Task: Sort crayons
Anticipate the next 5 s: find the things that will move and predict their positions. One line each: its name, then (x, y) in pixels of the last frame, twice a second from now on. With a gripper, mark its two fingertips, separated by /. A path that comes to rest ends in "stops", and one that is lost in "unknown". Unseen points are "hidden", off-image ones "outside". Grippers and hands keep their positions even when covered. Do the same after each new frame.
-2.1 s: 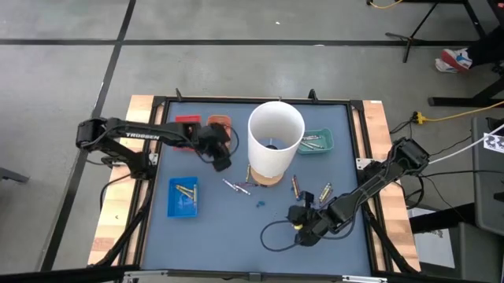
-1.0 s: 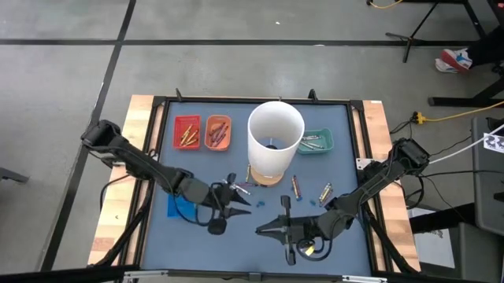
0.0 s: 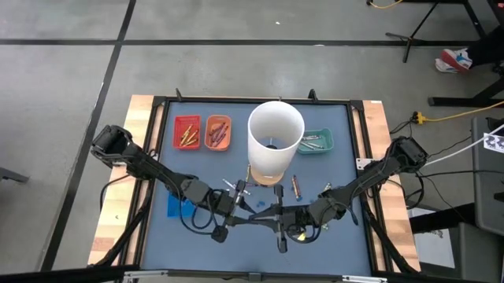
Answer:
purple crayon: (251, 218) (251, 217) (251, 217) (251, 216) (247, 202) (239, 167) hidden hidden hidden hidden hidden
robot's left gripper: (259, 218)/(257, 224) (259, 219)/(258, 222) (258, 221)/(258, 222) (258, 219)/(258, 220) (254, 202)/(253, 203) (245, 167)/(245, 168) (223, 134)/(223, 135) (217, 125)/(218, 125) (216, 124)/(218, 126) stops
robot's right gripper: (250, 219)/(250, 218) (250, 220)/(250, 218) (250, 220)/(250, 218) (252, 228)/(251, 217) (270, 231)/(269, 223) (283, 231)/(283, 223) (283, 232)/(283, 224) (285, 234)/(285, 226) (295, 244)/(294, 236) (308, 239)/(309, 231) (310, 229)/(312, 221)

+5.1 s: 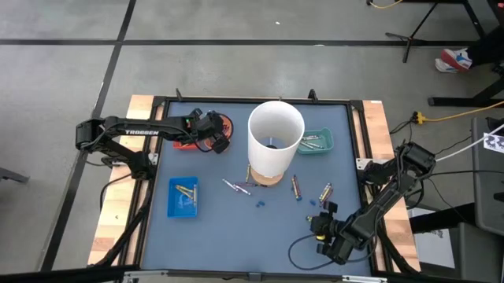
yellow crayon: (317, 223) (317, 223) (317, 224) (316, 224) (315, 225) (315, 225) (315, 225) (316, 230) (317, 240) (316, 252) (316, 254)
robot's right gripper: (311, 229)/(312, 222) (312, 229)/(313, 221) (313, 227)/(314, 219) (314, 228)/(315, 220) (313, 226)/(314, 219) (310, 226)/(312, 218) (312, 224)/(314, 216) (313, 223)/(314, 216) (313, 221)/(314, 214) (310, 240)/(312, 231) (313, 269)/(312, 259)

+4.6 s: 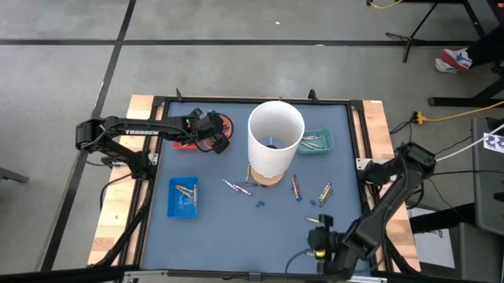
yellow crayon: (317, 254) (315, 255) (315, 254) (316, 253) (312, 250) (298, 238) (280, 228) (260, 215) (242, 204) stops
robot's left gripper: (217, 126)/(220, 130) (219, 130)/(222, 134) (220, 131)/(223, 135) (220, 131)/(223, 135) (229, 153)/(230, 157) (230, 196)/(229, 201) (234, 206)/(233, 212) (237, 201)/(237, 207) stops
robot's right gripper: (307, 249)/(308, 240) (314, 271)/(312, 262) (313, 259)/(313, 250) (314, 255)/(314, 248) (313, 251)/(313, 250) (296, 235)/(295, 235) (279, 227)/(278, 227) (257, 205)/(257, 205) (244, 203)/(244, 202) (240, 199)/(240, 198) (240, 198)/(240, 198)

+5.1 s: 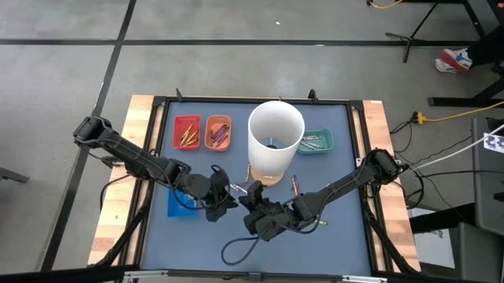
yellow crayon: (240, 204) hidden hidden hidden hidden hidden hidden hidden hidden hidden (190, 141)
robot's left gripper: (237, 203)/(238, 206) (237, 204)/(237, 204) (237, 204)/(237, 204) (221, 192)/(222, 192) (213, 165)/(213, 165) (196, 139)/(197, 139) (191, 131)/(191, 131) (187, 129)/(188, 129) stops
robot's right gripper: (240, 198)/(240, 198) (240, 198)/(240, 198) (240, 205)/(238, 200) (242, 218)/(239, 209) (257, 224)/(254, 215) (264, 224)/(262, 214) (271, 224)/(269, 215) (289, 230)/(287, 221) (301, 231)/(298, 222) (315, 225)/(314, 217) (315, 226)/(314, 217)

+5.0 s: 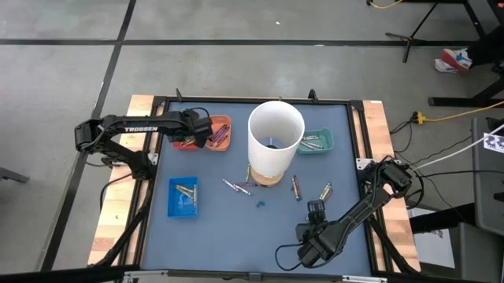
yellow crayon: (317, 221) (317, 221) (317, 221) (317, 221) (317, 221) (317, 221) (317, 219) (310, 222) (297, 215) (284, 213) (272, 210)
robot's left gripper: (185, 128)/(185, 129) (184, 130)/(188, 133) (189, 129)/(193, 131) (190, 129)/(194, 131) (190, 129)/(194, 131) (190, 129)/(194, 131) (198, 138)/(202, 141) (216, 164)/(219, 169) (237, 197)/(237, 203) (258, 208)/(257, 214) (263, 208)/(262, 215)
robot's right gripper: (315, 226)/(314, 217) (315, 226)/(314, 217) (319, 226)/(318, 217) (329, 225)/(328, 217) (322, 226)/(323, 217) (321, 223)/(322, 216) (321, 220)/(321, 220) (314, 224)/(314, 224) (298, 216)/(298, 215) (280, 208)/(281, 207) (269, 209)/(269, 208)

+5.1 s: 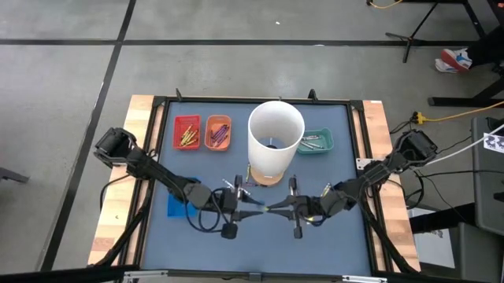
yellow crayon: (269, 209) (267, 207) (265, 205) (262, 203) (253, 196) (232, 179) hidden hidden hidden (190, 129) (190, 129)
robot's left gripper: (263, 206)/(263, 213) (265, 204)/(264, 210) (264, 206)/(264, 207) (265, 203)/(265, 204) (264, 200)/(264, 201) (237, 179)/(237, 179) (192, 136)/(193, 136) (185, 122)/(185, 123) (184, 125)/(188, 127) (217, 151)/(219, 154) (230, 182)/(229, 185)
robot's right gripper: (268, 210)/(268, 209) (265, 206)/(265, 205) (265, 206)/(265, 205) (265, 207)/(265, 204) (270, 216)/(270, 208) (280, 221)/(279, 214) stops

